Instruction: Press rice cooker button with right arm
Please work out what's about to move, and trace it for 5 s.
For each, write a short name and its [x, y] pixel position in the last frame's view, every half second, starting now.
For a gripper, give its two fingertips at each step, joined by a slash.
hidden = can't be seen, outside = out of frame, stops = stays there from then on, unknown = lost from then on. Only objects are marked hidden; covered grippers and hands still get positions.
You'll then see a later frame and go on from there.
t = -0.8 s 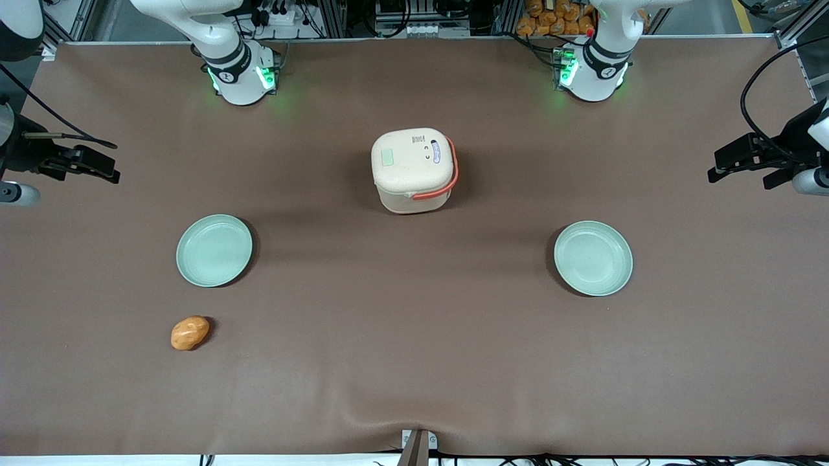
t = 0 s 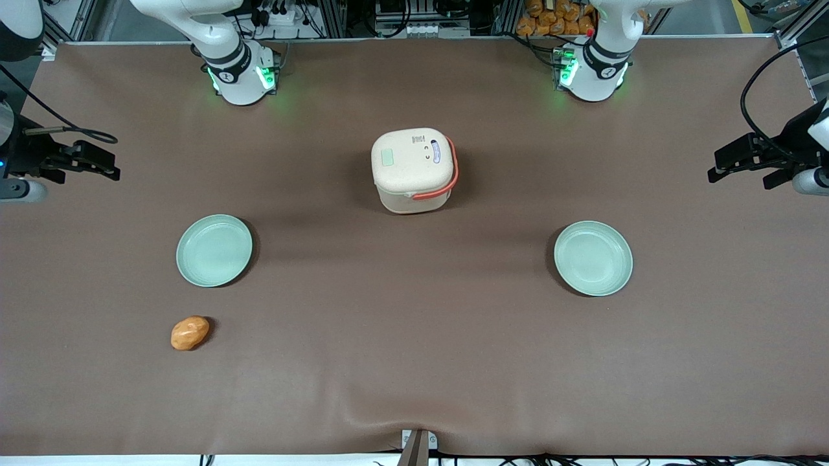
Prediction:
gripper: [66, 179]/[117, 176] [102, 175]/[151, 163] [177, 170]/[214, 155] [301, 144]/[303, 143] [343, 153]/[343, 152] [368, 155]/[369, 155] [381, 155]/[381, 155] [385, 155]/[385, 155] [385, 155]/[385, 155] [386, 156]/[387, 156] [384, 153]/[392, 150]

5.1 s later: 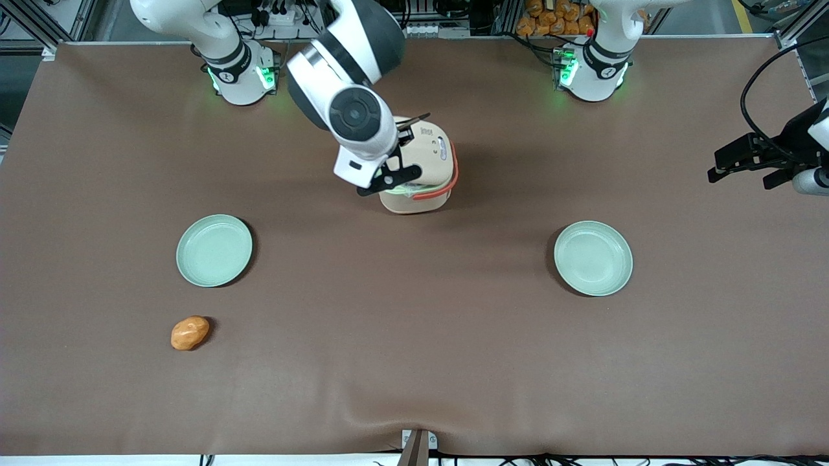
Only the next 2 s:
cream rice cooker lid: [417, 151] [447, 132] stops
gripper: [378, 152]/[392, 147] [334, 161]/[376, 148] [236, 178]/[281, 174] [119, 184]/[163, 193] [68, 186]/[117, 194]

